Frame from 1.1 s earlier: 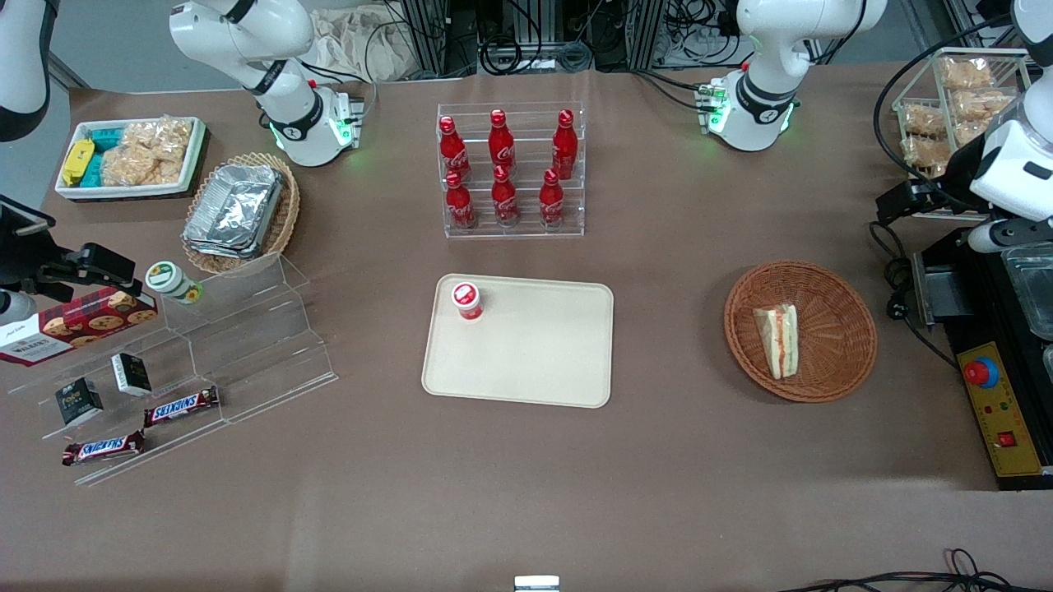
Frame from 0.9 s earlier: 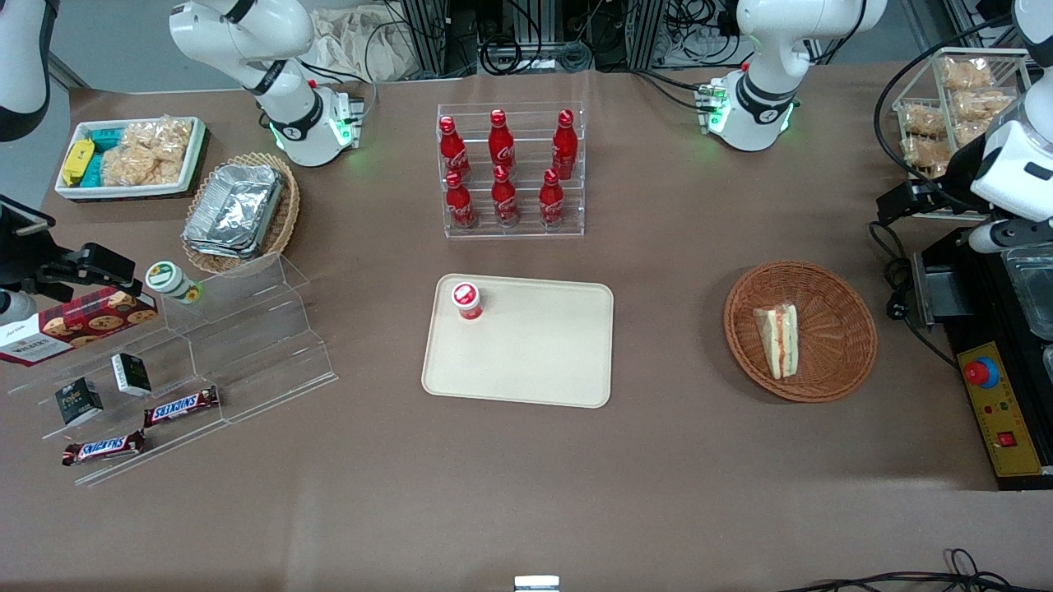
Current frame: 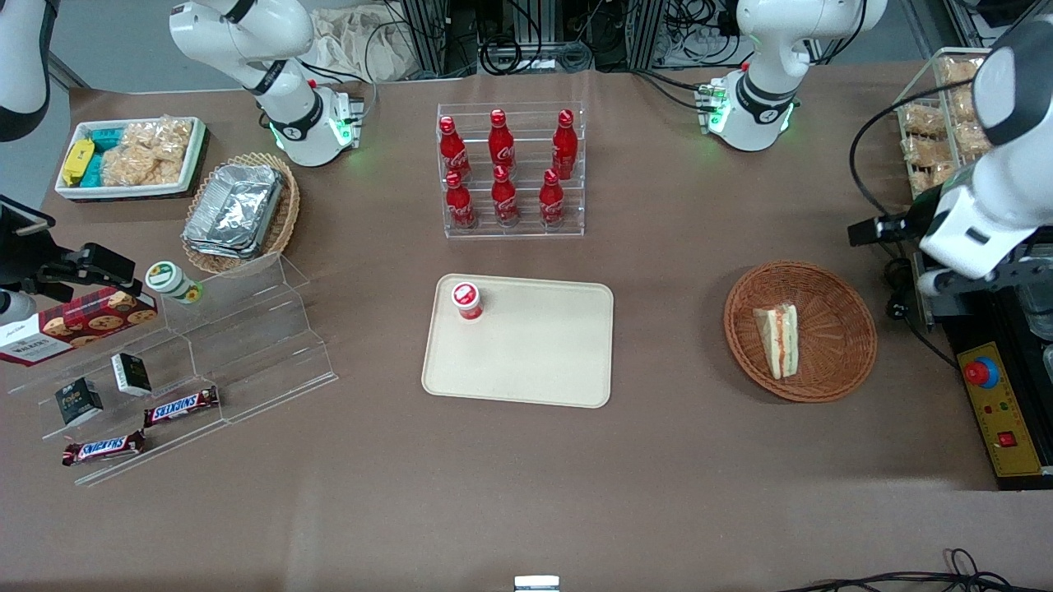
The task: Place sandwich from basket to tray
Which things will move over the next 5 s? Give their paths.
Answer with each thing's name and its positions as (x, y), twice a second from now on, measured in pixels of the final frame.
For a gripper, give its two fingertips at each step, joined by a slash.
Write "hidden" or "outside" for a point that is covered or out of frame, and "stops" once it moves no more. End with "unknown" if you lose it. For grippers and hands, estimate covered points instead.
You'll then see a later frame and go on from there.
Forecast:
wrapped triangular sandwich: (777, 340) (777, 340) (777, 340) (777, 341) (785, 340) (811, 306) (774, 247) (657, 215) (605, 306) hidden hidden
gripper: (856, 250)/(916, 240) (792, 310)/(845, 300) (763, 327)/(810, 318) (762, 331)/(796, 324) (787, 332)/(800, 329) (819, 292)/(828, 289) (786, 206)/(797, 203) (639, 193)/(648, 190) (602, 285)/(610, 282) (586, 328)/(593, 326) (571, 331)/(578, 328)

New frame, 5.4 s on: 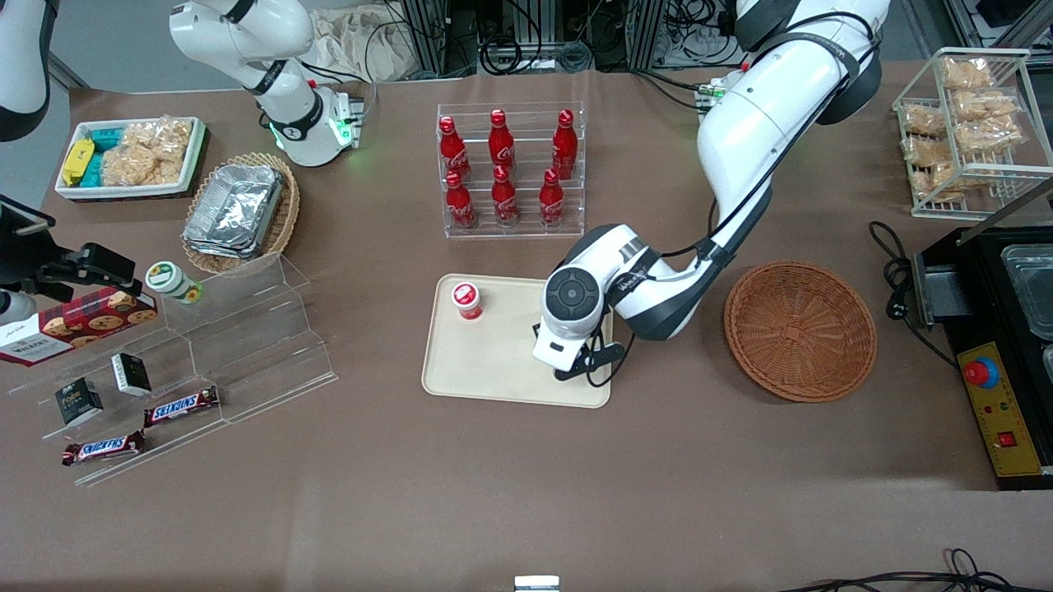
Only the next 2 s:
gripper: (561, 336)/(585, 326) (589, 357)/(633, 332) (663, 345)/(711, 315) (764, 317)/(819, 293) (851, 282)/(912, 264)

